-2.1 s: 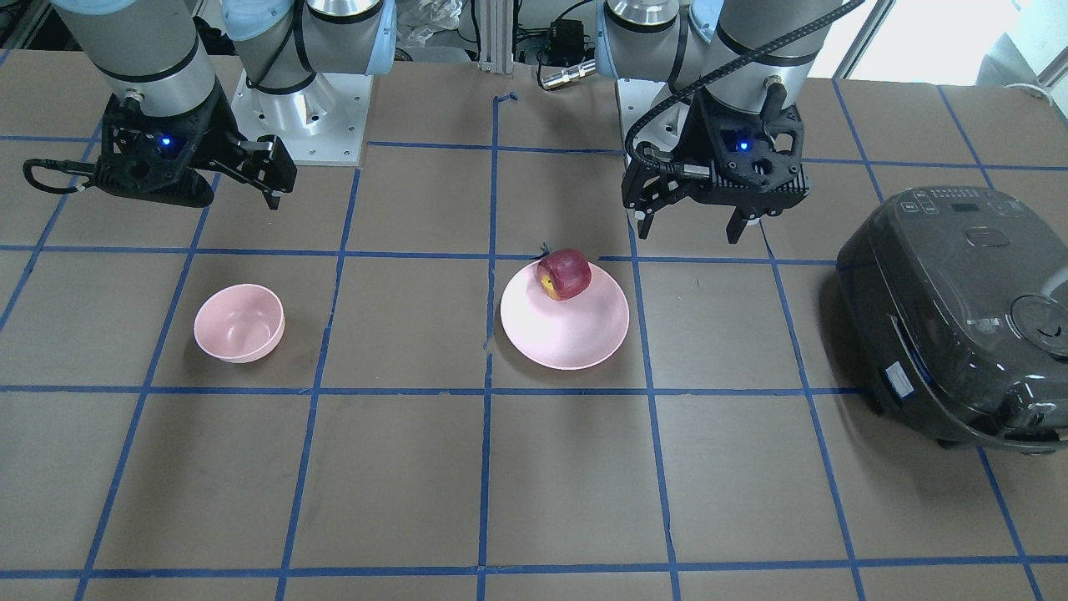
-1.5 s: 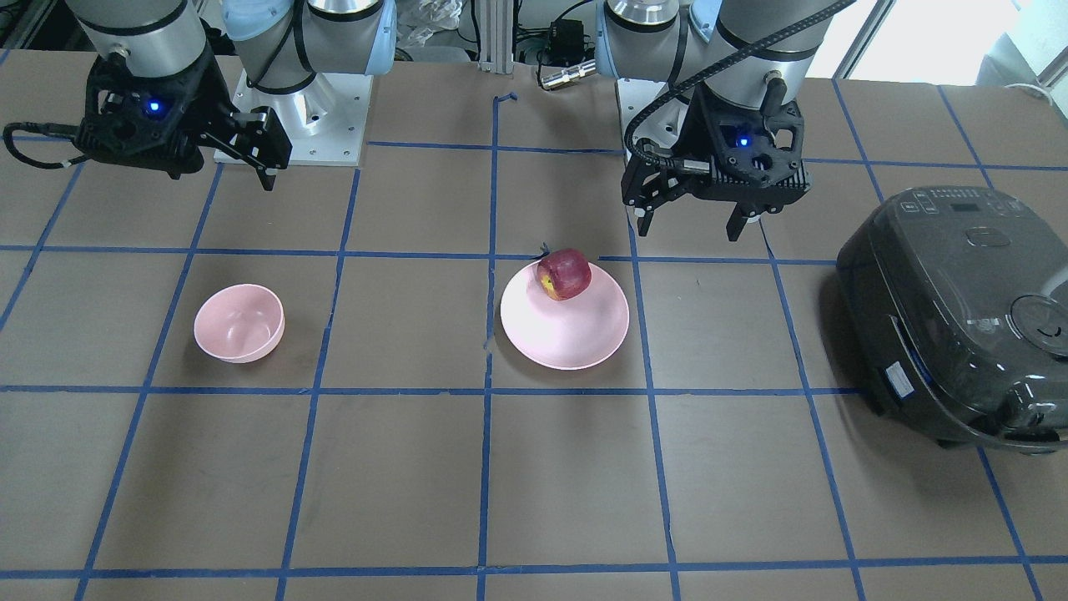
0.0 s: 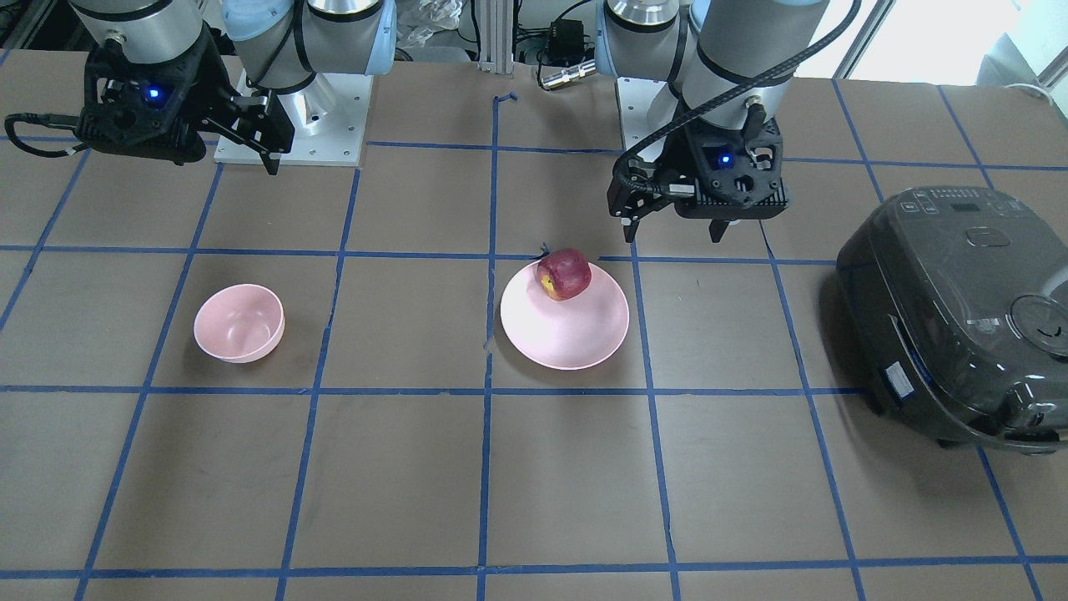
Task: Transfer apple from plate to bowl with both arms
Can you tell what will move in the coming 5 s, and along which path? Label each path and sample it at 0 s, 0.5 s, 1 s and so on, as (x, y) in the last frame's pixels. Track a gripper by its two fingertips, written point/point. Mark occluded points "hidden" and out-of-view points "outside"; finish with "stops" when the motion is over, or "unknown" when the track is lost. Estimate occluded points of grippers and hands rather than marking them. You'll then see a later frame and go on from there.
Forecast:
red apple: (564, 274) (564, 274) (564, 274) (564, 274) (564, 274) (563, 275) (562, 277) (561, 279) (560, 282) (546, 287) (531, 292)
small pink bowl: (239, 322) (239, 322) (239, 322) (239, 322) (239, 322) (242, 322) (271, 320) (323, 316) (374, 312) (384, 317) (393, 321)
robot's left gripper: (678, 233)/(604, 236) (619, 226)/(558, 239) (590, 231)/(538, 249) (582, 248)/(533, 264) (583, 259)/(534, 275) (587, 264)/(539, 281) (589, 267)/(540, 282) (582, 272)/(543, 284) (580, 280)/(541, 291) (580, 289)/(536, 299) (574, 285)/(527, 299)
robot's right gripper: (273, 174)/(188, 166) (276, 171)/(192, 165) (221, 211)/(141, 210) (200, 294)/(129, 297) (222, 328)/(161, 333) (230, 329)/(200, 331) (213, 327)/(210, 327) (256, 316)/(253, 316) (351, 317)/(349, 317) (370, 321)/(368, 321) (370, 322)/(341, 322)

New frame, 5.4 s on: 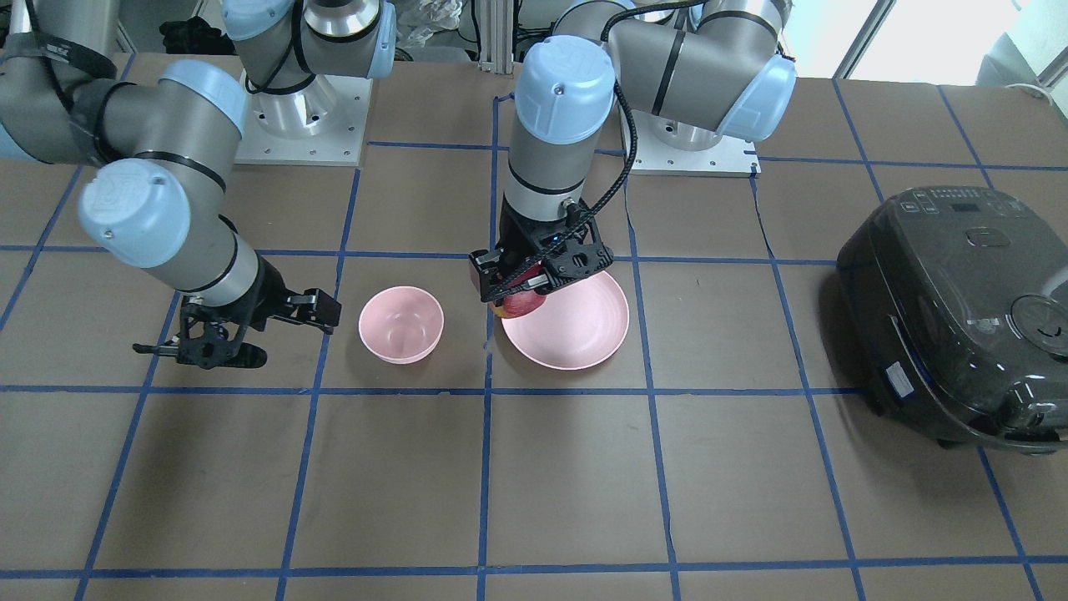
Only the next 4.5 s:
red apple: (521, 296) (463, 304) (410, 313) (402, 323) (394, 333) (393, 336) (397, 335) stops
robot's left gripper: (539, 282)/(496, 301) (463, 296)/(422, 318) (429, 299)/(387, 319) (429, 302)/(388, 323) (430, 305)/(388, 326) (434, 298)/(379, 325) (432, 297)/(376, 323) (457, 302)/(392, 317) (575, 277)/(504, 278) (710, 245)/(633, 237)
robot's right gripper: (324, 327)/(265, 323) (251, 316)/(184, 307) (227, 304)/(155, 293) (224, 303)/(151, 292) (221, 301)/(147, 290) (209, 299)/(133, 286) (206, 269)/(127, 254) (258, 236)/(178, 221) (287, 220)/(205, 208) (289, 218)/(208, 207)

